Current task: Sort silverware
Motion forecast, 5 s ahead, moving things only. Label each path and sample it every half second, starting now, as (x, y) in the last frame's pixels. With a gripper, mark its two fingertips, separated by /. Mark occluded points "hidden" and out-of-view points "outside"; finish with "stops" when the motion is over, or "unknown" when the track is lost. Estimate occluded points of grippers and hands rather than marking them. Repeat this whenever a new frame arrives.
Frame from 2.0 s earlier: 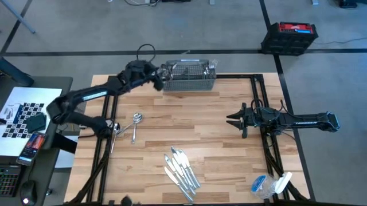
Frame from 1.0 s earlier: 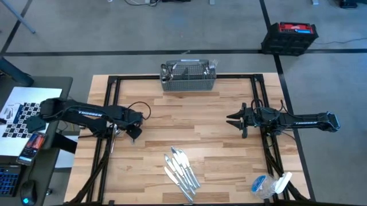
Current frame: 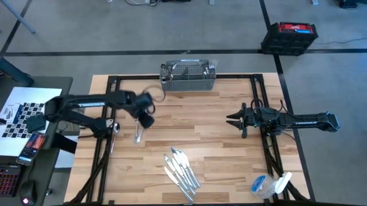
silver spoon: (137, 126) (151, 112) (164, 98) (167, 89) (168, 82) (168, 74) stops
silver spoon: (143, 127) (137, 126) (131, 125) (130, 125) (130, 125) (130, 125) (131, 125) (135, 124) (142, 116) (151, 99) (160, 83)
robot's left gripper: (146, 117)/(147, 118) (146, 128)/(149, 130) (164, 113)/(164, 113) (170, 59)/(170, 59) (169, 64)/(170, 65) (141, 94)/(145, 99) (129, 124)/(132, 128) (156, 110)/(156, 110) (151, 104)/(152, 105) (138, 123)/(141, 125) (159, 105)/(159, 105)

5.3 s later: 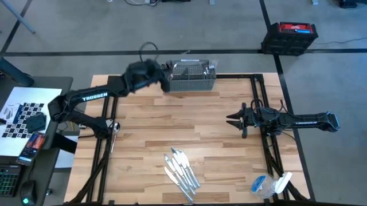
silver spoon: (115, 136) (115, 136) (115, 136) (115, 136) (115, 136) (115, 136) (127, 130) (146, 119) (154, 122) (153, 122) (165, 87)
robot's left gripper: (172, 69)/(172, 69) (169, 58)/(169, 58) (154, 71)/(158, 74) (126, 120)/(131, 123) (119, 136)/(122, 139) (119, 131)/(121, 135) (122, 131)/(124, 134) (147, 121)/(149, 124) (151, 117)/(153, 119) (154, 120)/(156, 121) (173, 87)/(173, 87)

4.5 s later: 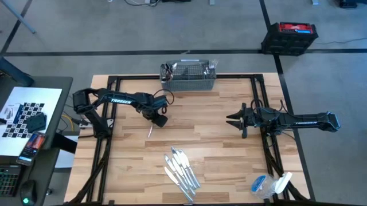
silver spoon: (153, 122) (165, 87) (170, 70) stops
silver table knife: (189, 168) (189, 168) (189, 168) (189, 168) (189, 168) (189, 168) (189, 168) (189, 168) (189, 168) (189, 168) (194, 159)
robot's left gripper: (154, 120)/(156, 121) (173, 87)/(173, 87) (167, 54)/(167, 54) (169, 62)/(169, 62) (163, 63)/(166, 66) (156, 83)/(159, 87) (164, 96)/(167, 99) (170, 121)/(171, 126) (161, 138)/(161, 143) (166, 140)/(165, 145) (165, 139)/(165, 144)
robot's right gripper: (226, 121)/(226, 117) (226, 121)/(226, 117) (226, 121)/(226, 117) (226, 121)/(226, 117) (226, 121)/(226, 117) (226, 121)/(226, 117) (226, 119)/(227, 116) (223, 123)/(222, 120) (193, 145)/(194, 142) (182, 162)/(183, 159) (188, 159)/(188, 157)

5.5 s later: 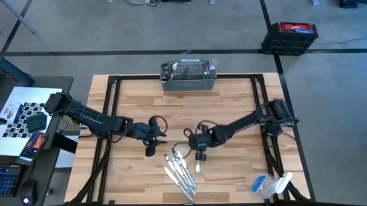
silver table knife: (198, 151) (200, 150) (201, 150) (205, 149) (203, 149) (203, 149) (203, 149) (204, 149) (206, 150) (207, 151) (208, 145)
robot's left gripper: (167, 137)/(166, 142) (179, 136)/(179, 142) (196, 142)/(196, 147) (202, 145)/(202, 149) (201, 143)/(201, 148) (199, 136)/(198, 141) (199, 140)/(198, 145) (201, 140)/(201, 145) (202, 144)/(202, 149) stops
robot's right gripper: (194, 145)/(194, 143) (205, 147)/(206, 146) (209, 146)/(210, 144) (206, 145)/(206, 144) (206, 144)/(207, 142) (207, 140)/(208, 139) (211, 142)/(212, 141) (205, 143)/(209, 142) stops

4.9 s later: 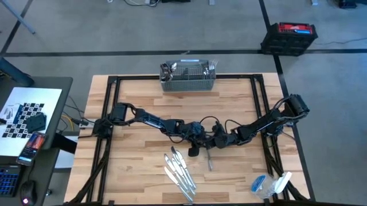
silver table knife: (208, 151) (207, 122) (205, 84) (194, 66) (194, 71) (200, 73) stops
silver table knife: (186, 169) (186, 169) (186, 169) (186, 169) (186, 169) (186, 169) (186, 169) (186, 169) (186, 168) (188, 163) (193, 146)
robot's left gripper: (204, 144)/(203, 148) (194, 130)/(194, 136) (172, 111)/(173, 117) (160, 119)/(162, 124) (159, 118)/(161, 123) (171, 126)/(172, 131) (175, 129)/(177, 134) (175, 129)/(177, 134) (175, 129)/(177, 133) (174, 129)/(176, 133) (172, 127)/(173, 132)
robot's right gripper: (207, 141)/(207, 141) (205, 126)/(205, 126) (208, 74)/(208, 74) (192, 55)/(192, 55) (194, 69)/(197, 66) (198, 147)/(196, 141) (185, 160)/(184, 158) (181, 161)/(181, 160) (182, 160)/(182, 160) (184, 157)/(184, 157) (189, 137)/(189, 137)

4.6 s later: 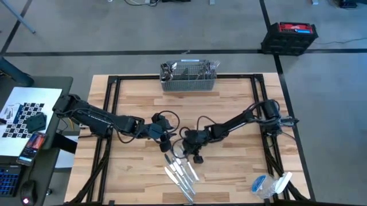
silver table knife: (189, 163) (194, 142) (196, 142) (196, 142) (196, 142) (198, 142) (199, 142) (200, 138) (202, 111) (196, 64) (190, 69)
robot's left gripper: (174, 129)/(176, 133) (172, 126)/(174, 131) (182, 131)/(182, 136) (190, 132)/(191, 136) (192, 131)/(192, 136) (193, 133)/(194, 137) (195, 132)/(195, 136) (194, 132)/(195, 136) (185, 121)/(186, 126) (171, 112)/(173, 117) (169, 115)/(170, 120)
robot's right gripper: (185, 153)/(185, 153) (190, 135)/(190, 135) (203, 132)/(203, 132) (200, 131)/(203, 129) (194, 134)/(198, 133) (195, 136)/(198, 135) (193, 138)/(197, 137) (198, 137)/(198, 137) (196, 100)/(196, 100) (195, 53)/(195, 53) (197, 67)/(199, 64)

